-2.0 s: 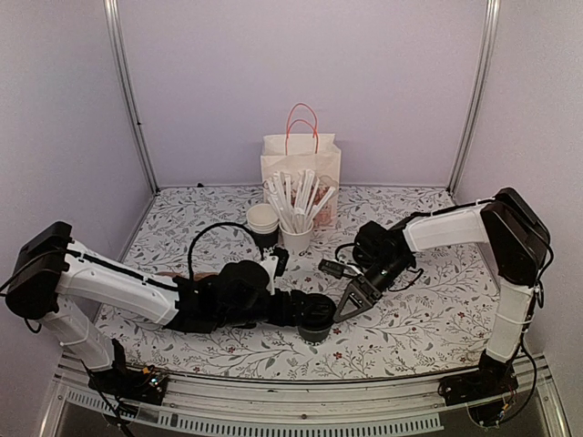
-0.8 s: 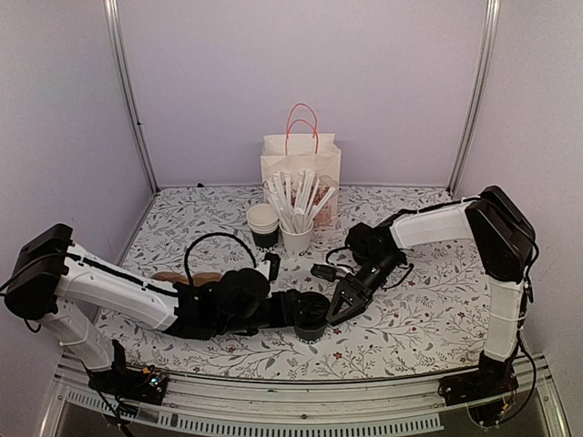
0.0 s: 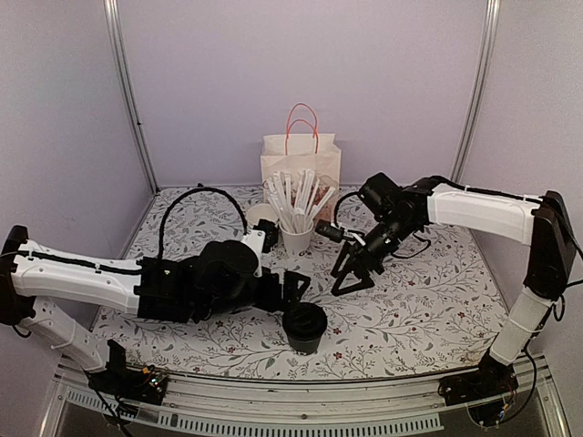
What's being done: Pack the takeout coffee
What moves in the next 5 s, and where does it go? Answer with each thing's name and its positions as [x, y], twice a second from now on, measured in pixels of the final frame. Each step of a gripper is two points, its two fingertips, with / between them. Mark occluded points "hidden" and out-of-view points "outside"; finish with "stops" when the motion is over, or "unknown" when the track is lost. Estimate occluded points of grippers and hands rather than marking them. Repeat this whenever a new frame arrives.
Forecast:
black lidded coffee cup: [304, 328] [302, 330] [302, 329] [304, 329] [353, 278] [420, 236] [444, 233] stops
paper bag with orange handles: [301, 180] [301, 180] [301, 180] [301, 180] [301, 180] [301, 180] [301, 180] [301, 180] [301, 180] [299, 180] [257, 172]
robot's left gripper: [270, 273]/[308, 281] [213, 268]/[246, 270] [213, 275]/[243, 276] [215, 277]/[246, 278] [214, 275]/[245, 276] [215, 275]/[246, 277] [216, 275]/[247, 278] [198, 217]/[226, 211] [230, 136]/[255, 128] [269, 155]/[275, 154] [238, 116]/[238, 116]
robot's right gripper: [333, 294]/[333, 277] [316, 323]/[308, 285] [303, 336]/[294, 298] [302, 338]/[294, 308] [341, 274]/[343, 249] [429, 213]/[445, 204] [435, 223]/[456, 216] [437, 202]/[457, 195] [420, 223]/[441, 215] stops

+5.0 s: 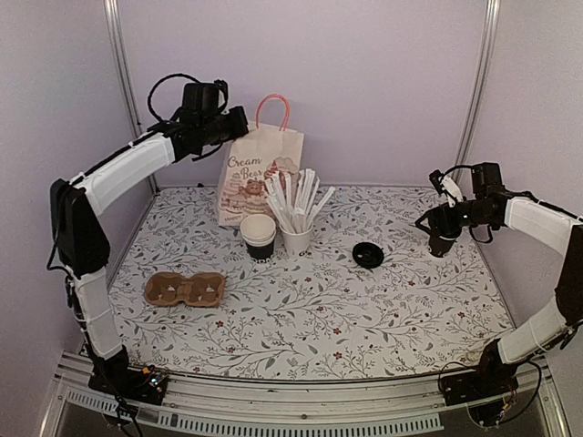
paper bag with orange handles: [260, 174] [212, 150] [246, 196] [286, 253] [328, 282] stops
stack of paper cups: [259, 237] [248, 237] hidden [248, 237] [248, 237] [248, 237] [248, 237] [248, 237] [248, 237] [250, 231] [252, 221]
robot's left gripper: [243, 122]/[243, 122] [188, 82]/[188, 82] [200, 100]/[200, 100] [238, 173]/[238, 173] [292, 226]/[292, 226] [281, 226]/[287, 225] [197, 181]/[215, 171] [178, 258]/[182, 257] [211, 313]/[215, 314] [222, 271]/[231, 273] [209, 256]/[222, 258]
robot's right gripper: [417, 223]/[439, 212] [417, 224]/[439, 212] [417, 226]/[438, 215] [416, 227]/[437, 216] [415, 228]/[436, 217] [415, 229]/[436, 218] [415, 230]/[435, 219] [414, 232]/[433, 220] [414, 234]/[433, 222] stops

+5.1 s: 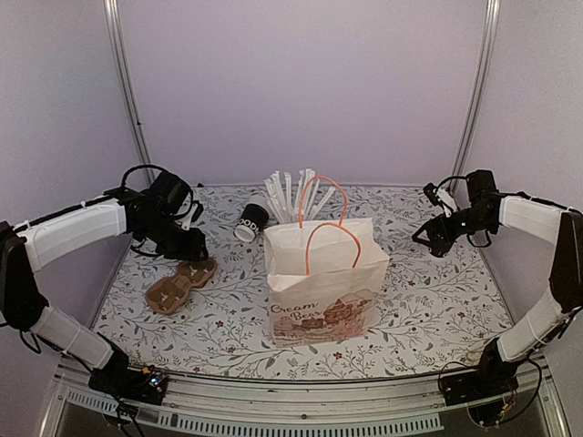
brown cardboard cup carrier: [181, 285] [181, 283] [181, 283] [183, 282] [186, 280] [187, 252] [239, 200] [318, 180] [335, 186] [324, 153] [323, 154]
robot's left gripper: [192, 256]/[207, 258] [172, 267]/[190, 269] [175, 280]/[188, 282] [181, 282]/[193, 284] [183, 281]/[193, 284] [187, 253]/[194, 254] [235, 165]/[240, 166] [321, 183]/[325, 188] [334, 191]/[337, 196] [319, 155]/[322, 160] [317, 156]/[321, 160]
robot's right gripper: [414, 237]/[433, 226] [414, 238]/[432, 227] [414, 238]/[432, 227] [414, 237]/[432, 226] [413, 238]/[431, 228] [412, 239]/[429, 229] [417, 220]/[427, 202] [414, 234]/[422, 214] [414, 235]/[421, 215] [425, 242]/[411, 195] [373, 265]/[356, 222]

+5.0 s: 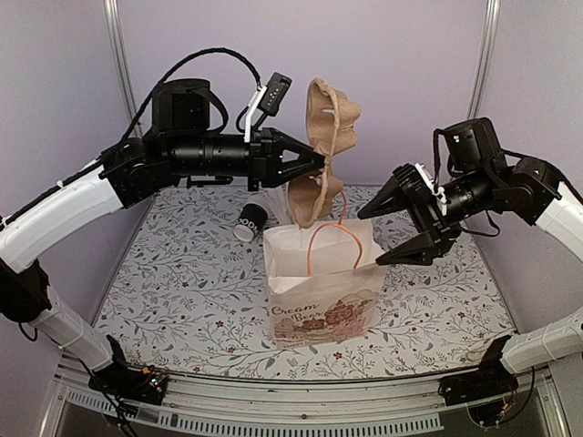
paper bag with orange handles: [324, 281] [324, 282] [324, 283] [324, 284] [316, 287] [309, 291] [303, 293] [299, 293] [292, 294] stops
brown cardboard cup carrier: [323, 153] [321, 182] [320, 213] [318, 243] [313, 252] [309, 263] [304, 275] [301, 297] hidden hidden hidden
robot's left gripper: [318, 155]/[321, 160] [314, 176]/[317, 179] [319, 209]/[322, 212] [313, 251]/[318, 254] [304, 262]/[309, 266] [302, 275]/[308, 279] [300, 289]/[306, 294] [300, 308]/[306, 312] [293, 328]/[299, 332] [294, 334]/[305, 342] [294, 328]/[312, 343]
robot's right gripper: [377, 262]/[359, 218] [352, 285]/[344, 268] [355, 289]/[350, 278] [366, 293]/[351, 265] [390, 242]/[383, 209] [390, 247]/[386, 220] [385, 259]/[381, 234] [383, 270]/[379, 245] [382, 273]/[378, 248] [382, 275]/[377, 250] [382, 278]/[377, 252]

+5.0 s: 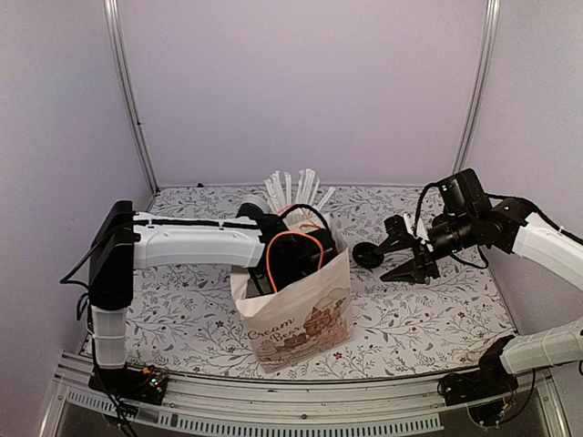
paper bag with orange handles: [294, 296] [295, 299] [295, 301] [263, 247] [276, 246] [275, 246] [275, 246] [276, 247] [277, 249] [293, 265] [309, 297]
brown cardboard cup carrier: hidden hidden hidden [271, 259] hidden hidden hidden hidden hidden [301, 282] hidden
robot's left gripper: [294, 328]/[312, 343] [301, 289]/[331, 313] [302, 253]/[335, 278] [276, 200]/[311, 233] [298, 202]/[335, 234] [200, 141]/[234, 145] [228, 171]/[253, 175] [258, 185]/[275, 194] [274, 200]/[281, 207] [308, 230]/[308, 230] [321, 283]/[321, 283]
robot's right gripper: [382, 278]/[377, 252] [391, 281]/[384, 254] [390, 269]/[380, 240] [377, 283]/[360, 250] [363, 281]/[345, 247] [337, 255]/[329, 223] [295, 221]/[292, 199] [294, 253]/[294, 253] [322, 303]/[315, 293] [386, 228]/[385, 220] [392, 237]/[392, 229]

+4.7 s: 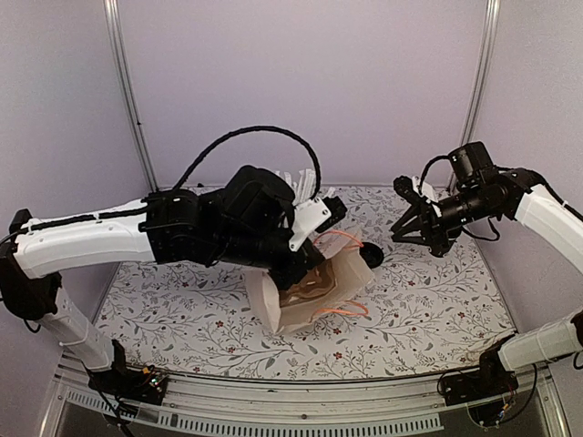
paper bag with orange handles: [305, 278] [310, 297] [307, 283] [299, 264] [295, 253] [292, 246] stops
robot's left gripper: [320, 258]/[320, 258] [320, 286]/[320, 286] [298, 242]/[298, 242] [293, 202]/[293, 202] [277, 184]/[288, 190] [242, 170]/[265, 185] [228, 174]/[250, 189] [232, 176]/[252, 189] [234, 180]/[254, 194] stops
robot's right gripper: [393, 238]/[393, 230] [392, 237]/[392, 228] [396, 234]/[396, 222] [412, 214]/[420, 205] [435, 205]/[447, 198] [445, 211]/[460, 201] [445, 222]/[457, 207] [445, 227]/[455, 213] [446, 232]/[455, 217] [443, 220]/[452, 207] [438, 221]/[449, 208]

